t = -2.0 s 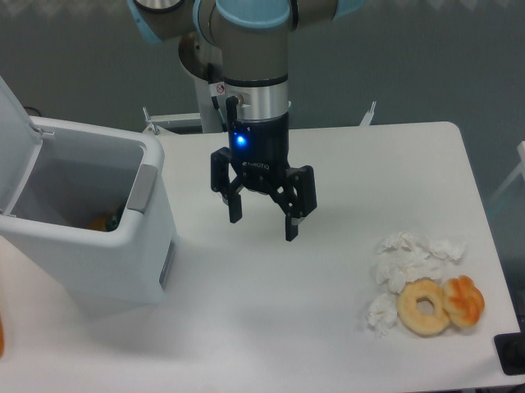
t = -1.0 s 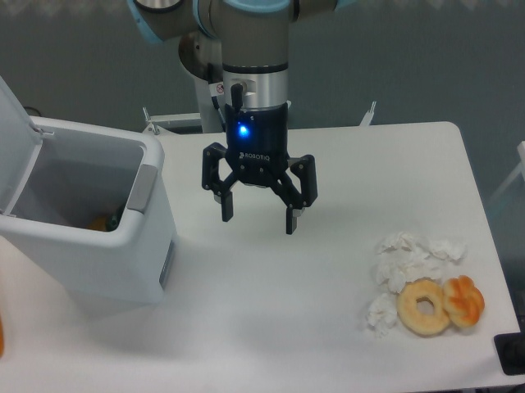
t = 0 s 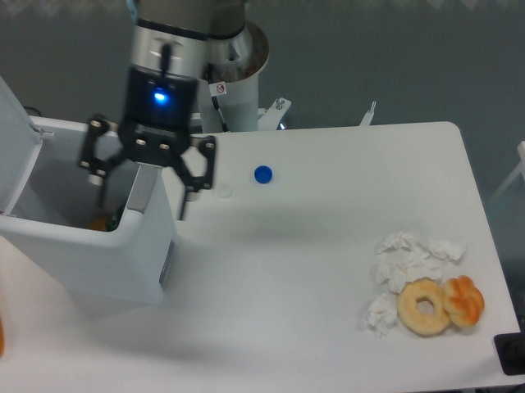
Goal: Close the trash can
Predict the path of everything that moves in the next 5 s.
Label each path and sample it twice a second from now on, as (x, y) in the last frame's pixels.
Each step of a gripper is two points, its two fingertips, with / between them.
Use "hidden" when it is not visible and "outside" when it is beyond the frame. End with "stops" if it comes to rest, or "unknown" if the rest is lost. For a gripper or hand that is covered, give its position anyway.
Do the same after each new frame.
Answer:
gripper: (169, 217)/(96, 203) (85, 181)/(3, 161) (40, 143)/outside outside outside outside outside outside outside outside outside

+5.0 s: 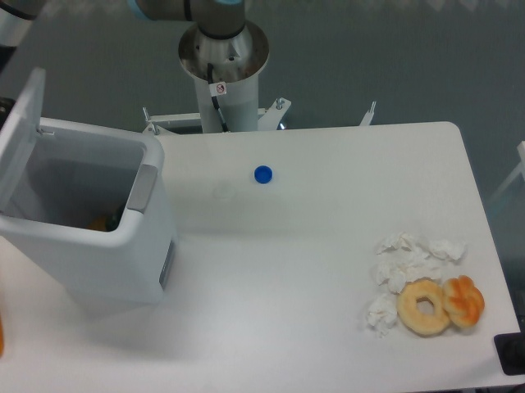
white trash can lid: (15, 141) (34, 152) (50, 164) (63, 174) (63, 173) (63, 172) (64, 175) stops
gripper: outside (15, 181)/outside (52, 195)/outside (63, 198)/(3, 167) (69, 193)/(10, 161) (86, 184)/(25, 155) (106, 189)/(47, 161) (110, 186)/(51, 160) (111, 187)/(52, 161) stops

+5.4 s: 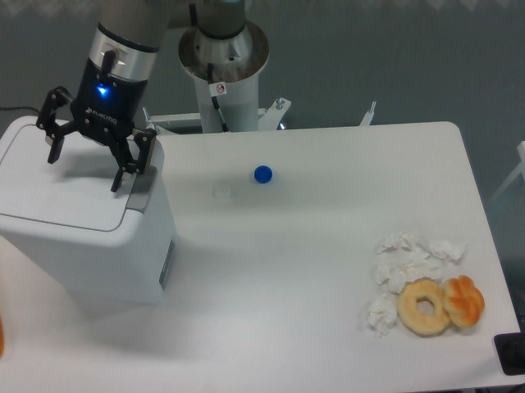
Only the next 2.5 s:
gripper: (112, 188)/(55, 162) (123, 180)/(63, 154) (214, 182)/(152, 163) (340, 168)/(277, 159) (372, 144)/(317, 133) (367, 108)/(322, 88)

